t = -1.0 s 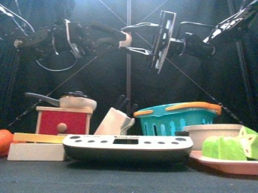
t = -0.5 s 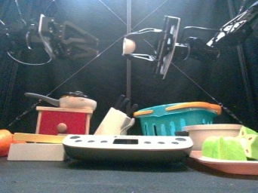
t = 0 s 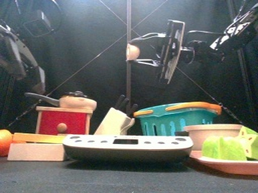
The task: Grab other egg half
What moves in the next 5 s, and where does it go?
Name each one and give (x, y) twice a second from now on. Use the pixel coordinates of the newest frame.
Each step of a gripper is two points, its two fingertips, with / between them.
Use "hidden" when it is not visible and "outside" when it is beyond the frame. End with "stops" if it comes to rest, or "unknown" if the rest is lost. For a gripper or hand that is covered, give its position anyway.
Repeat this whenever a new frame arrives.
tan toy egg half: (133, 52) (132, 56) (131, 60) (130, 62) (129, 63) (127, 65) (127, 65) (127, 67) stops
right gripper: (129, 42)/(127, 61) (127, 46)/(126, 65) (126, 50)/(125, 69) (126, 52)/(125, 71) (124, 54)/(124, 73) (122, 55)/(122, 74) (121, 56)/(121, 75) (122, 57)/(121, 77) stops

